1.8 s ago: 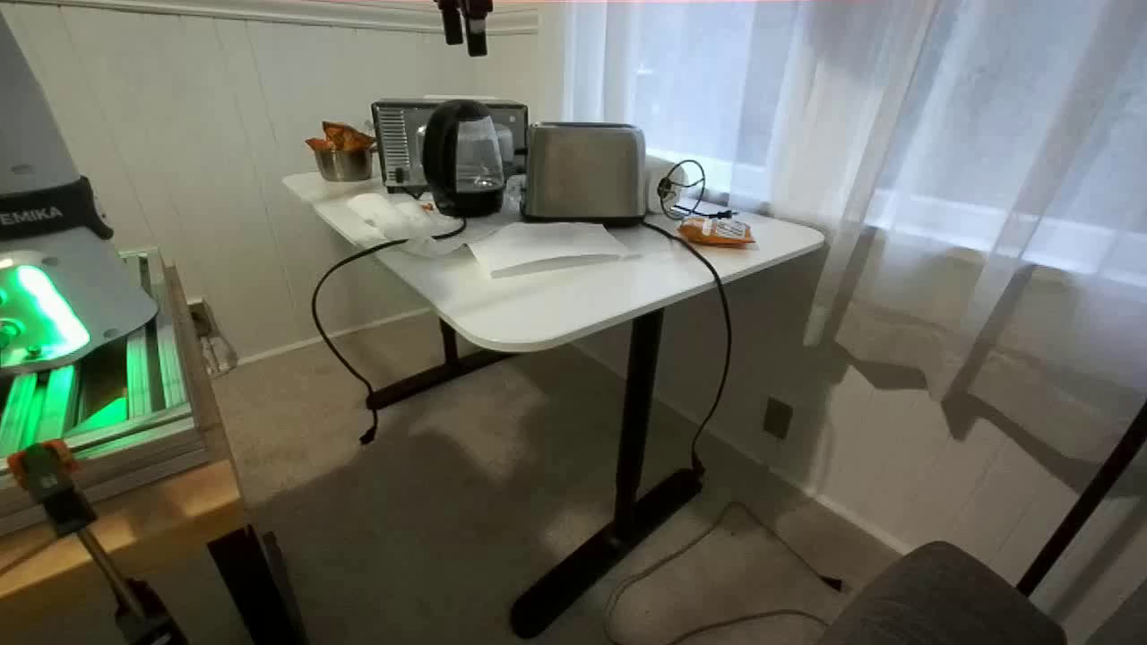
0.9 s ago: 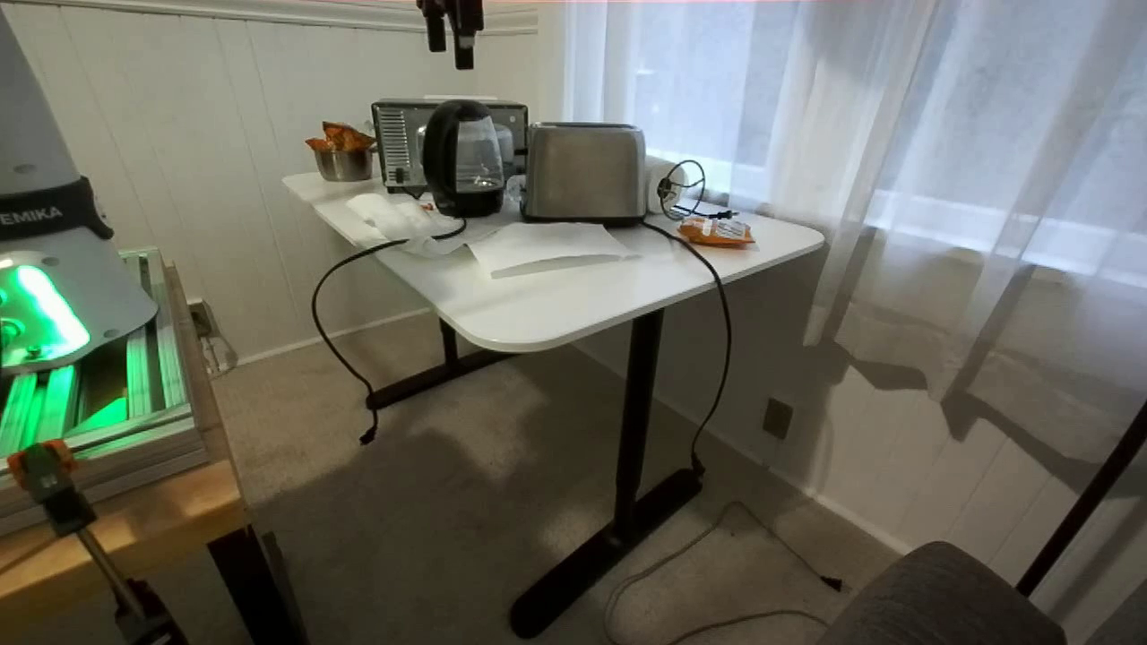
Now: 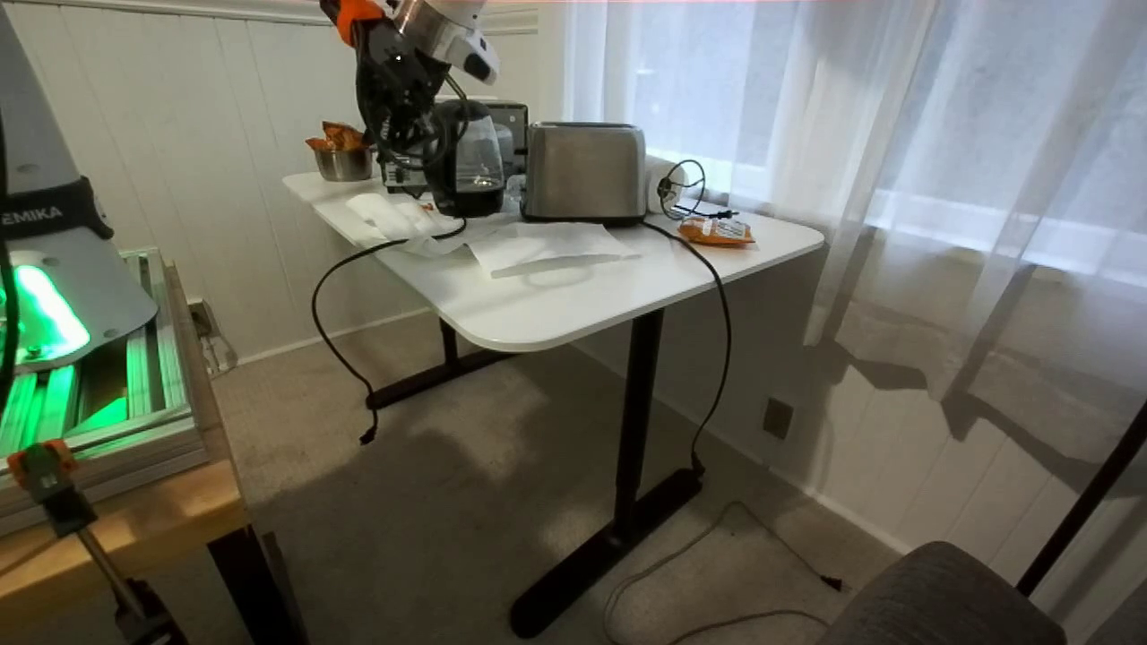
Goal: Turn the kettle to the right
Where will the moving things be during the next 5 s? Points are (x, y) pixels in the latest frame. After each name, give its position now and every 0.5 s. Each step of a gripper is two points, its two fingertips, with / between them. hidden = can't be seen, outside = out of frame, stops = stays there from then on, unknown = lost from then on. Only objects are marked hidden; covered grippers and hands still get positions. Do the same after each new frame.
gripper: (383, 163)/(368, 147) (349, 166)/(349, 166) (349, 166)/(349, 166) (371, 166)/(370, 165) (418, 176)/(418, 176) (427, 198)/(427, 197) (428, 197)/(428, 197) (429, 208)/(428, 208) (442, 204)/(442, 204) stops

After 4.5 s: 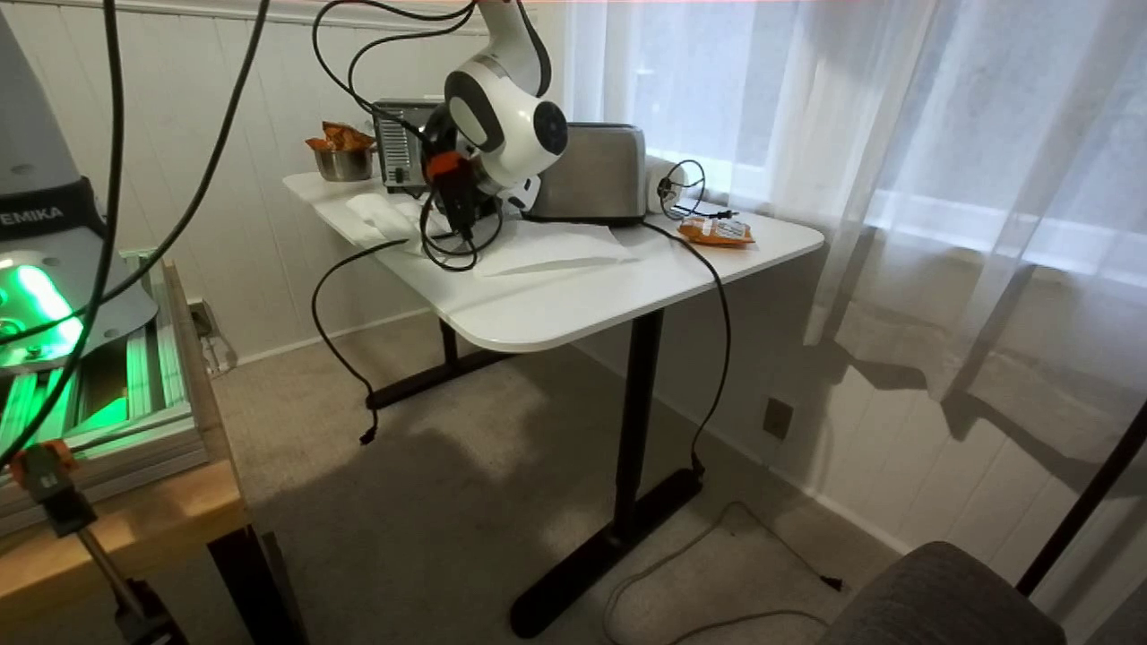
gripper: (443, 204)/(443, 204) (439, 206)/(439, 206) (437, 208)/(437, 208) (435, 213)/(435, 213) (435, 212)/(435, 211) (431, 204)/(431, 203) (421, 201)/(421, 200) (424, 203)/(424, 202) (430, 203)/(430, 202) (434, 199)/(434, 199) (447, 180)/(447, 180)

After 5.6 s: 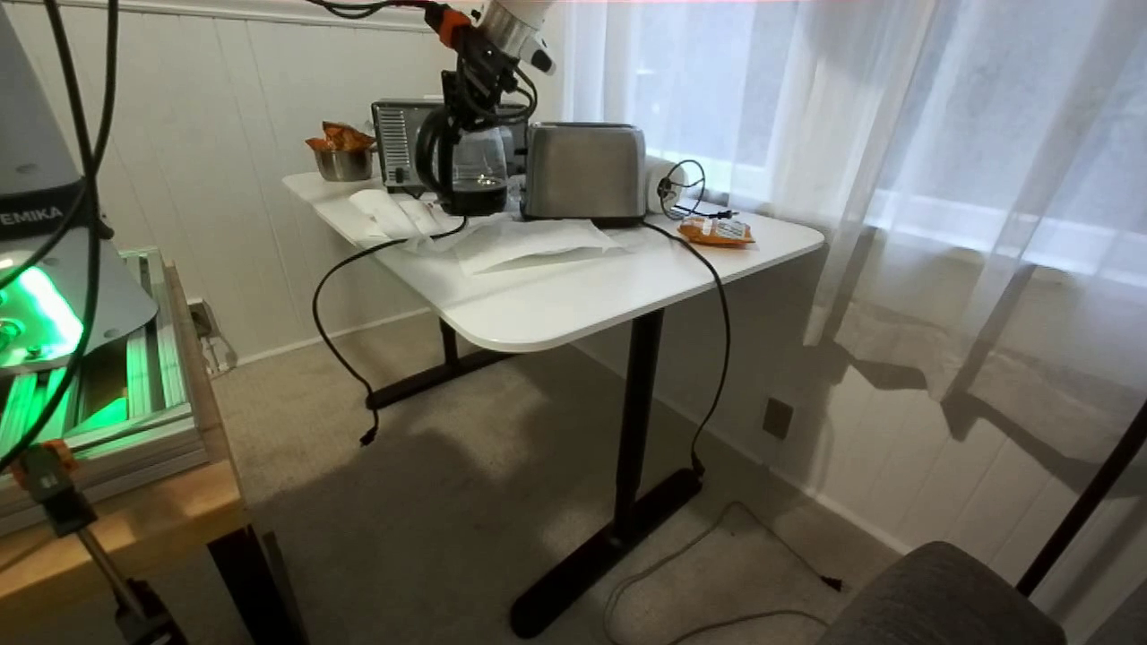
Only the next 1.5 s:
gripper: (452, 145)/(452, 145) (452, 115)/(452, 115) (463, 87)/(448, 81) (480, 45)/(444, 42)

